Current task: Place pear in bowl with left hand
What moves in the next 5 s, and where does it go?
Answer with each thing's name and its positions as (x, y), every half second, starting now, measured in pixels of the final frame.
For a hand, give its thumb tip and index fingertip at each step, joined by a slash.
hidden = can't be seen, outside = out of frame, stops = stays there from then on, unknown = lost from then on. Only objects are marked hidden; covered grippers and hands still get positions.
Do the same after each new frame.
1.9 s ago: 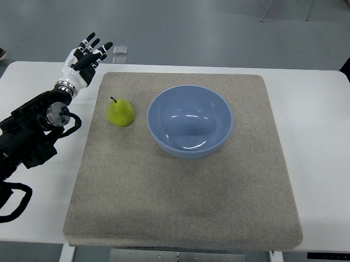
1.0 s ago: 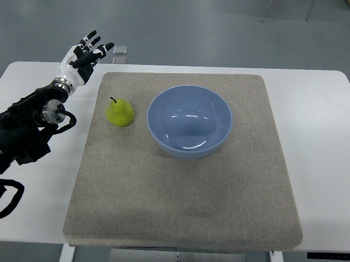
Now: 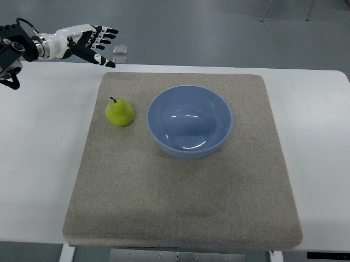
white and black robot hand: (114, 65)/(118, 32) (102, 96)/(129, 60) (93, 109)/(130, 82) (98, 114)/(130, 95) (98, 120)/(133, 101) (103, 121)/(137, 100) (106, 122)/(141, 101) (106, 125)/(142, 103) (105, 128)/(141, 108) (108, 129)/(135, 116) (110, 127)/(135, 113)

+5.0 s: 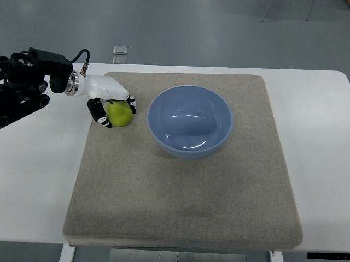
green pear: (119, 112) (146, 101) (174, 90) (178, 101) (178, 115) (183, 121) (190, 127) (183, 131) stops
white and black robot hand: (110, 127)/(135, 113) (138, 117)/(164, 101) (166, 108)/(194, 90) (170, 119)/(198, 102) (170, 131)/(197, 116) (170, 136)/(200, 118) (169, 135)/(209, 108) (171, 123)/(212, 91) (173, 80)/(205, 35) (153, 52)/(158, 5) (144, 41)/(134, 5)

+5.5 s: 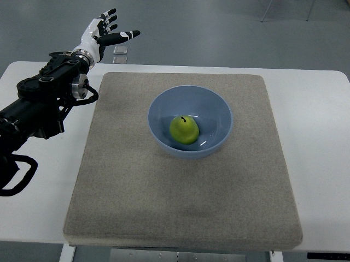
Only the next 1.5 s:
white and black robot hand: (139, 33)/(115, 10) (132, 26)/(110, 15) (124, 23)/(107, 16) (120, 22)/(103, 16)

